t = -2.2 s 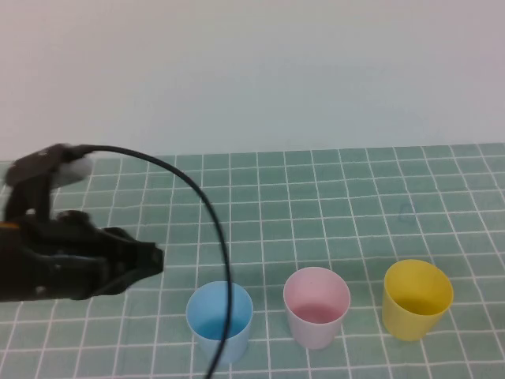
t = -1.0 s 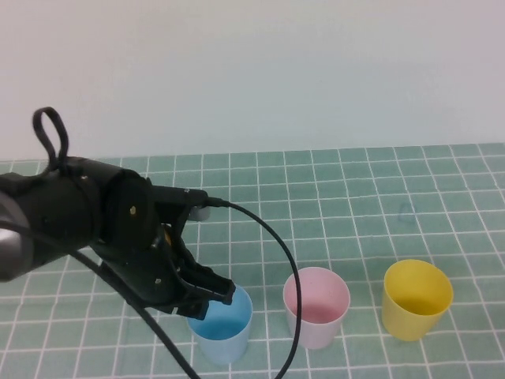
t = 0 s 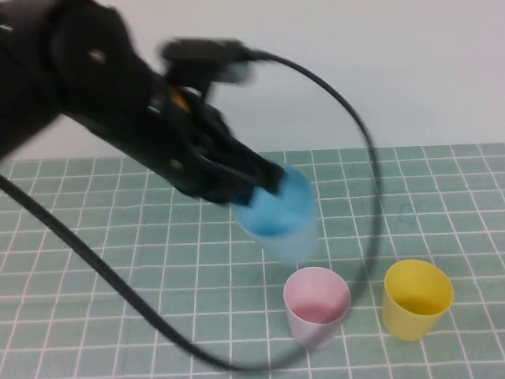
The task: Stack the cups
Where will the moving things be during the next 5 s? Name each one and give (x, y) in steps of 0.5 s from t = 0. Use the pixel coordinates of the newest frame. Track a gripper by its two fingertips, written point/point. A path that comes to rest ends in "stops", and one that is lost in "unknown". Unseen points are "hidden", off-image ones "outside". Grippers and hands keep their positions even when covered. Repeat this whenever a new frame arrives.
blue plastic cup: (276, 216) (292, 243) (307, 271) (316, 290) (316, 295) (316, 299) stops
yellow plastic cup: (417, 299) (417, 299) (417, 299) (417, 299) (417, 299) (417, 299) (417, 299) (417, 299) (413, 259) (410, 208) (329, 259)
robot's left gripper: (248, 197)/(249, 197) (292, 258)/(293, 259) (301, 271)/(302, 272) (295, 269)/(304, 275) (286, 193)/(287, 194) (220, 162)/(220, 162) (159, 236)/(159, 236) (147, 238)/(147, 238) (146, 239)/(146, 239) (129, 224)/(129, 224) (109, 217)/(109, 217)
robot's right gripper: outside outside outside outside outside outside (438, 261)/(452, 253) (423, 282)/(446, 269) (453, 267)/(455, 266) (435, 180)/(437, 179) (347, 231)/(348, 230)

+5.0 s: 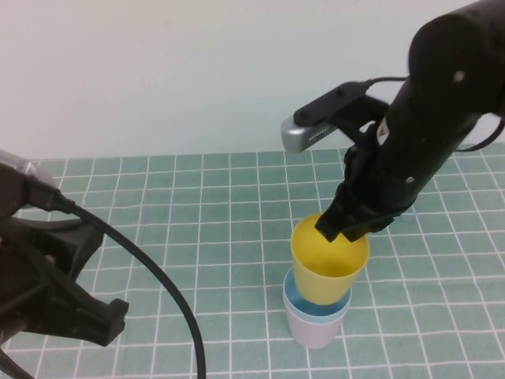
yellow plastic cup: (329, 259) (322, 279) (317, 291) stops
robot's left gripper: (109, 217)/(109, 217) (104, 221)/(104, 221) (103, 221)/(103, 221) (89, 224)/(89, 224) (73, 220)/(73, 220) outside outside outside outside outside outside
robot's right gripper: (347, 231)/(348, 230) (336, 251)/(338, 249) (320, 220)/(334, 209) (392, 103)/(393, 102) (482, 279)/(482, 278) (487, 308)/(488, 308) (487, 309)/(488, 309) (489, 314)/(489, 314) (473, 289)/(473, 289) (454, 244)/(454, 244) (454, 244)/(454, 244)

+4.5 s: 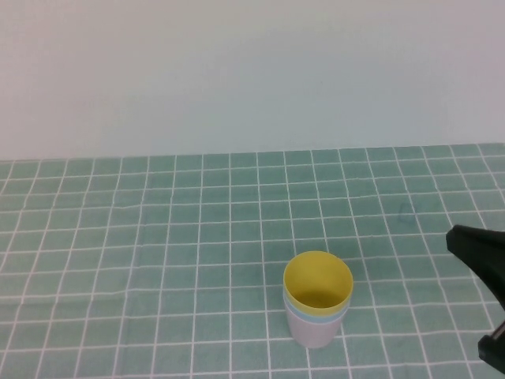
robot's right gripper: (454, 244)/(454, 244) (454, 244)/(454, 244) outside outside outside outside outside stops

